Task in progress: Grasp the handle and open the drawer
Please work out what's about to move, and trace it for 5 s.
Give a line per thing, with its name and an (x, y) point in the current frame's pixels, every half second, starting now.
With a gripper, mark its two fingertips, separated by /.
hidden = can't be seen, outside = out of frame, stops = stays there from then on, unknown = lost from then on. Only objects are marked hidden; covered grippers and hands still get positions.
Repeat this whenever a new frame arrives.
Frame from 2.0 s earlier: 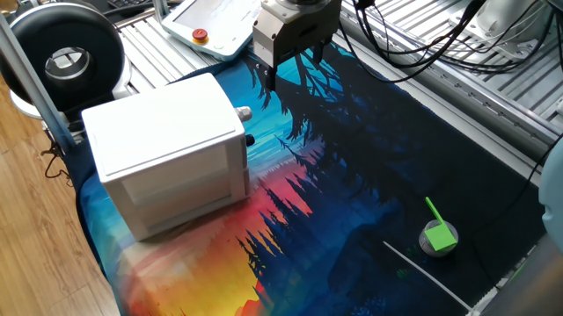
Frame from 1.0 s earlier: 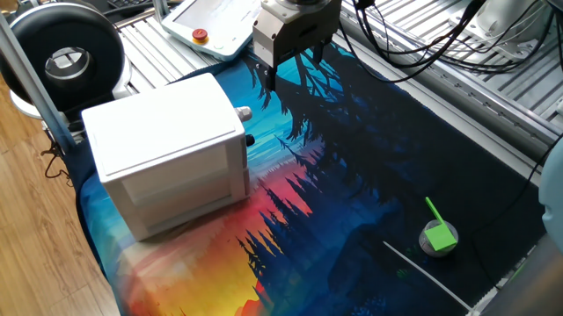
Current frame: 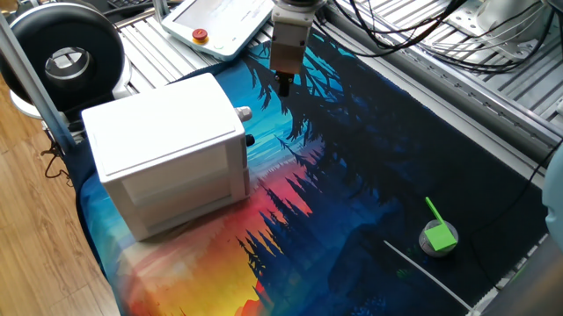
robot gripper: (283, 95)/(288, 63) (285, 90)/(289, 59) (286, 83)/(288, 52) (288, 76)/(287, 47) (290, 78)/(287, 48) (292, 79)/(286, 49) (287, 91)/(274, 67) (305, 88)/(291, 63) (309, 87)/(293, 63) (307, 89)/(290, 65) (299, 90)/(280, 67)

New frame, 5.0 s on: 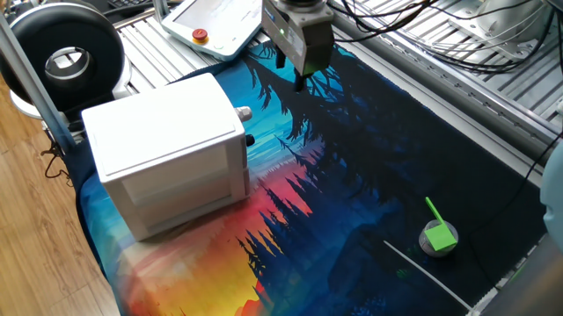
robot gripper: (299, 90)/(280, 67) (293, 90)/(273, 66) (293, 95)/(272, 72) (293, 98)/(270, 76) (290, 101)/(269, 79) (278, 106)/(257, 83) (268, 113)/(249, 89) (261, 117)/(244, 92) (258, 120)/(240, 95) (257, 126)/(241, 100) (257, 129)/(240, 103)

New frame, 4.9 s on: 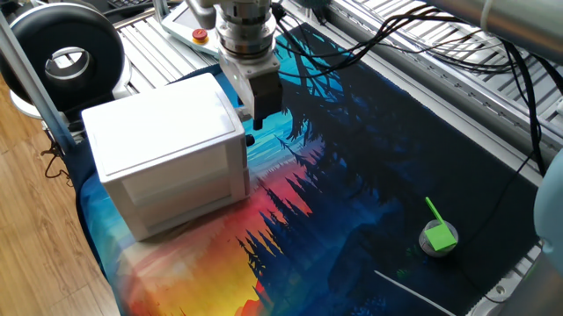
robot gripper: (258, 129)/(241, 103) (254, 131)/(238, 104) (252, 132)/(237, 105) (252, 134)/(237, 107) (251, 133)/(239, 111) (250, 132)/(241, 115) (250, 130)/(242, 114) (249, 127)/(241, 113) (250, 126)/(243, 112) (253, 125)/(246, 110) (257, 123)/(250, 109)

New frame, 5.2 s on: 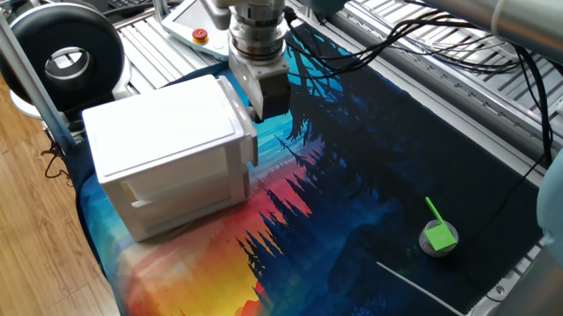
translucent white drawer with grey knob: (183, 142) (193, 140) (203, 137) (214, 134) (221, 133) (226, 132) stops
robot gripper: (259, 123)/(252, 108) (269, 118)/(261, 104) (279, 115)/(271, 101) (290, 113)/(282, 98) (297, 111)/(289, 96) (302, 110)/(293, 95) (305, 111)/(292, 94) (309, 114)/(289, 91) (311, 111)/(291, 89) (321, 98)/(302, 74) (328, 88)/(311, 62)

